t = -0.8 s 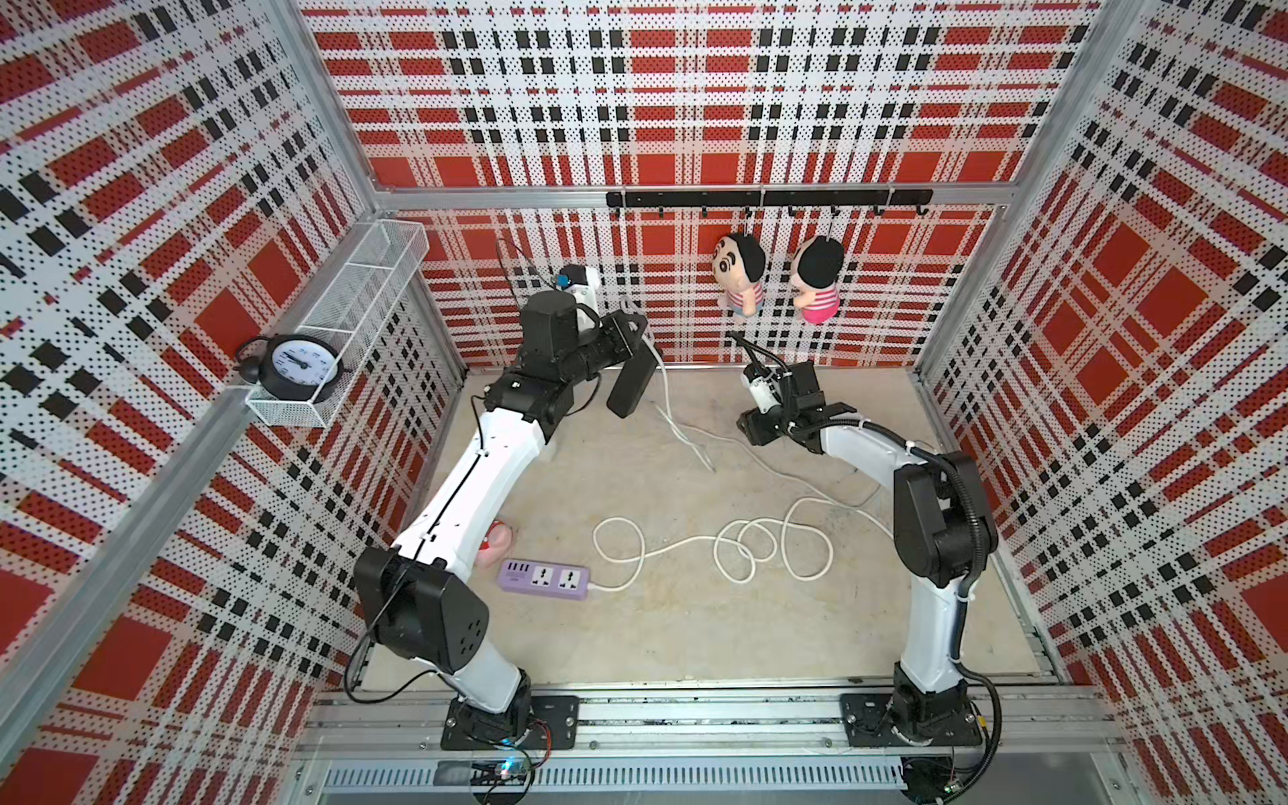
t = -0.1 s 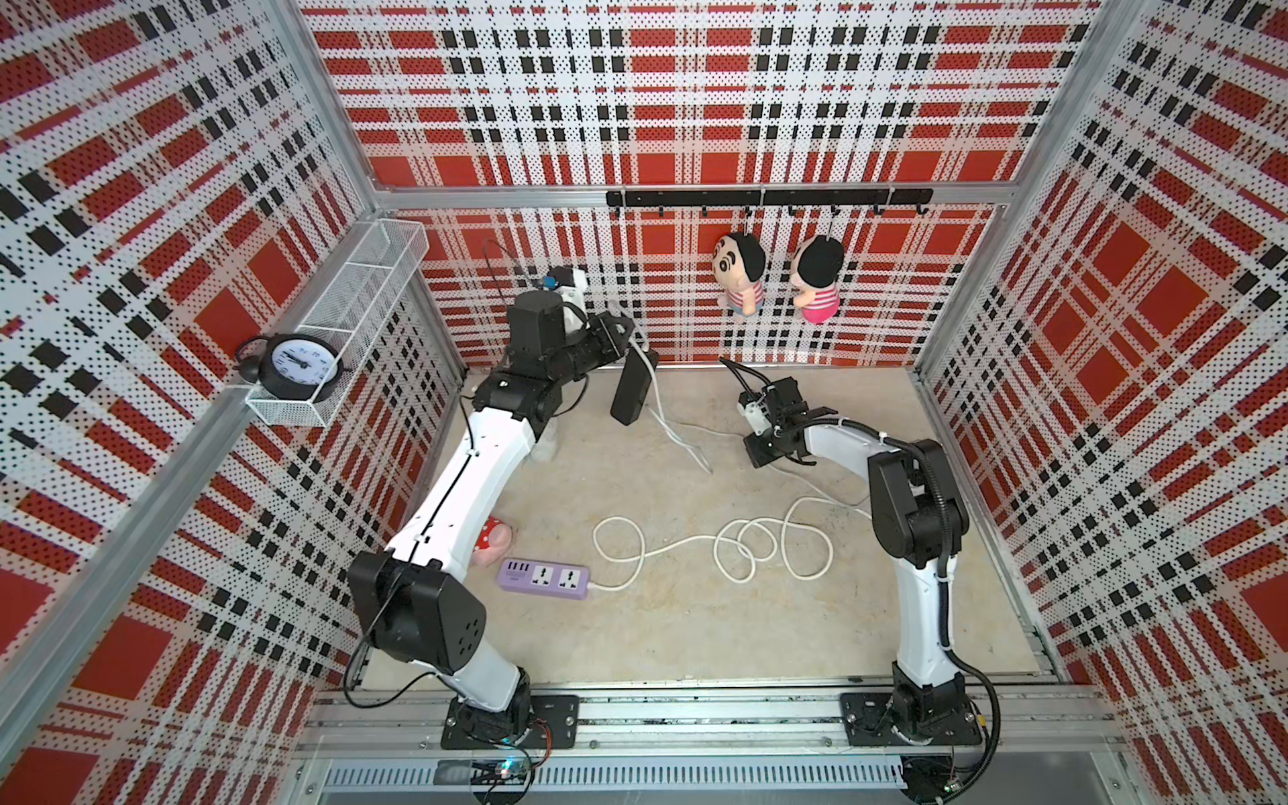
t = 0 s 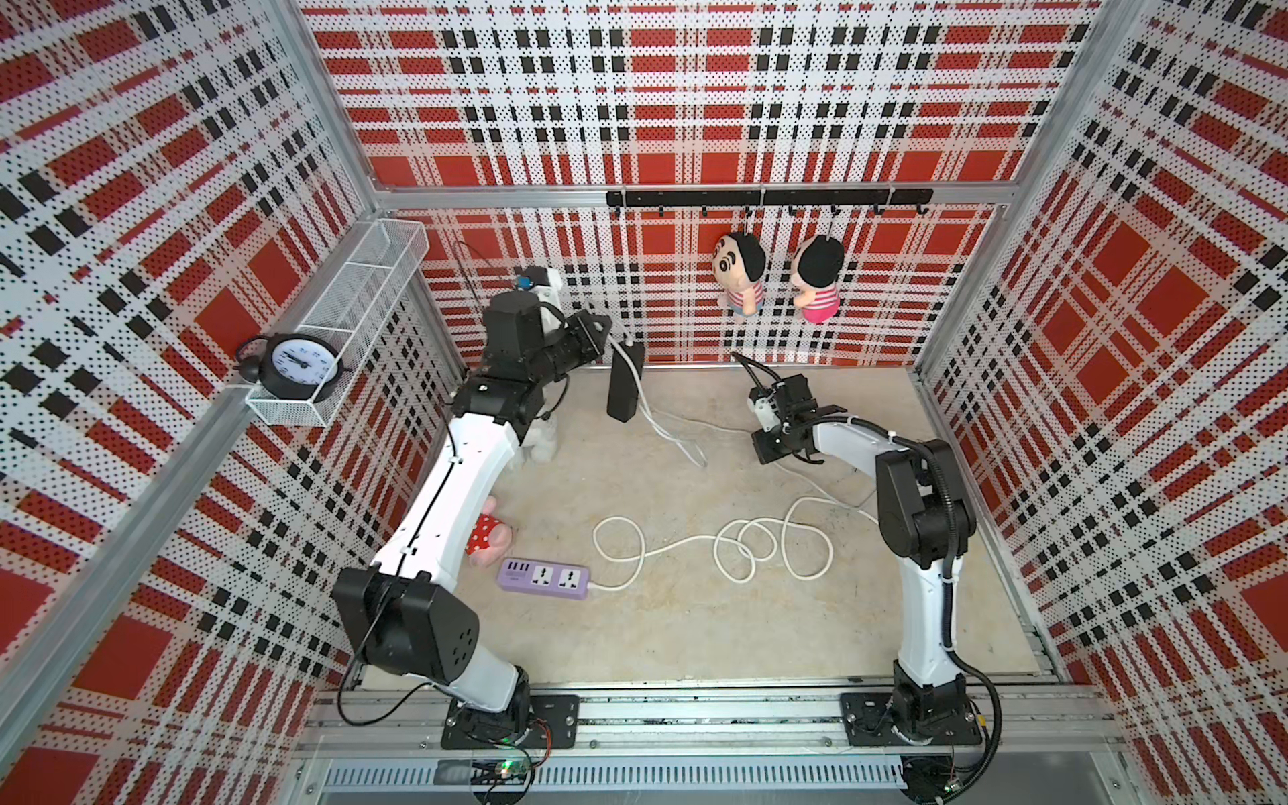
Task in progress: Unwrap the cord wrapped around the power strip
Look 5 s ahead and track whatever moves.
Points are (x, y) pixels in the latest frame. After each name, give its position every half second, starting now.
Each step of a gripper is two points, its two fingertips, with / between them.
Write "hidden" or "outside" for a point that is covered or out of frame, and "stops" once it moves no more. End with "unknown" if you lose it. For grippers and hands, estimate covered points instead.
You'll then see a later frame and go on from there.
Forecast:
black power strip: (626, 382) (513, 384) (417, 380) (396, 367) hidden (652, 358) (597, 389) (638, 385) (607, 411) (595, 430) (594, 441)
grey-white power cord: (708, 431) (694, 368) (667, 358) (660, 358) (681, 390) (726, 438) (733, 442) (732, 442) (723, 433) (719, 445) (715, 461)
robot's left gripper: (608, 322)/(610, 321) (530, 307)/(533, 305) (410, 277)/(414, 275) (350, 271)/(353, 268) (380, 265)/(384, 263) (582, 290)/(586, 290) (626, 321)/(630, 320) (631, 341)/(634, 341) (631, 353)/(634, 353) (609, 444)/(616, 444) (590, 434)/(633, 427)
robot's right gripper: (760, 447)/(762, 446) (883, 382)/(885, 383) (905, 396)/(908, 397) (925, 406)/(928, 406) (939, 410)/(941, 411) (891, 392)/(894, 392) (856, 387)/(858, 387) (850, 389)/(853, 390) (849, 391)/(851, 391) stops

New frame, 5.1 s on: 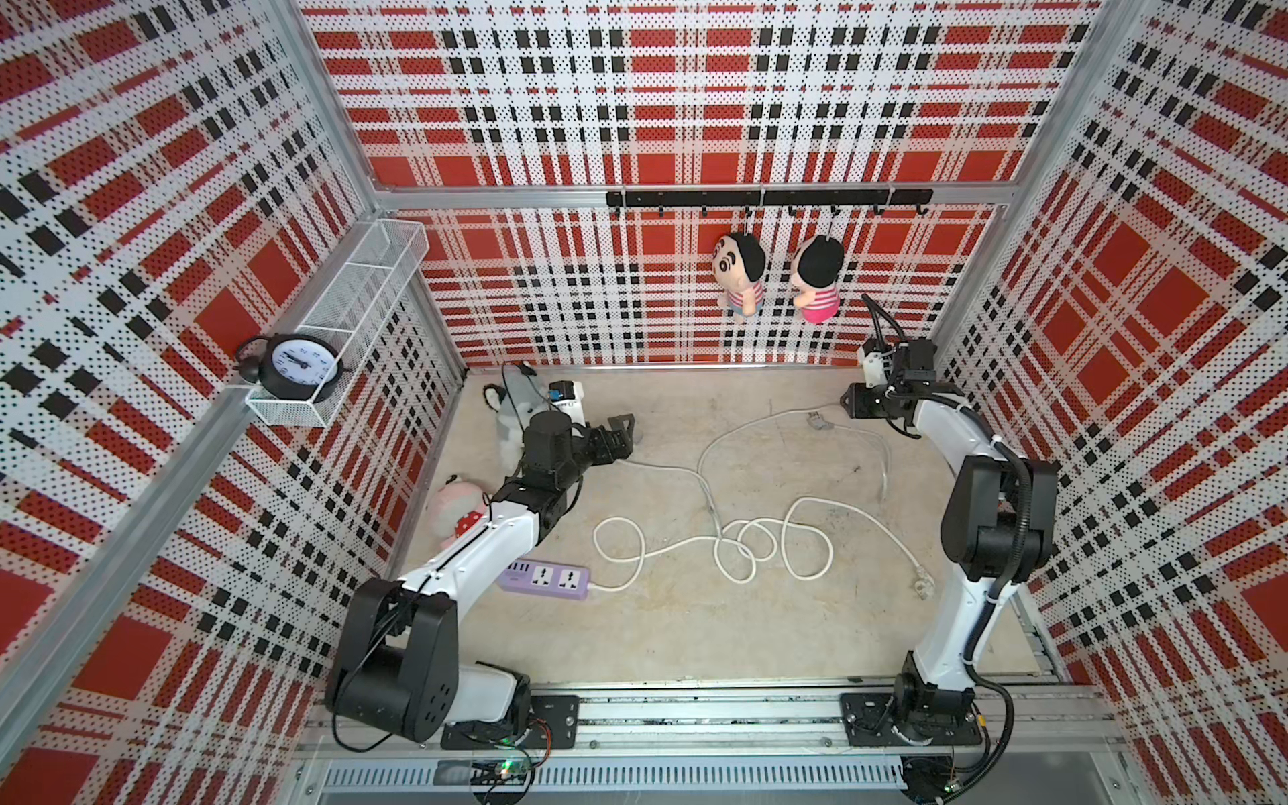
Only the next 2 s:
robot's left gripper: (588, 426)/(631, 420) (524, 429)/(572, 415) (477, 487)/(526, 468) (483, 474)/(533, 459) (485, 477)/(536, 462)
robot's right gripper: (842, 400)/(855, 400) (824, 402)/(867, 398) (834, 462)/(881, 462) (836, 477)/(884, 477) (839, 467)/(888, 467)

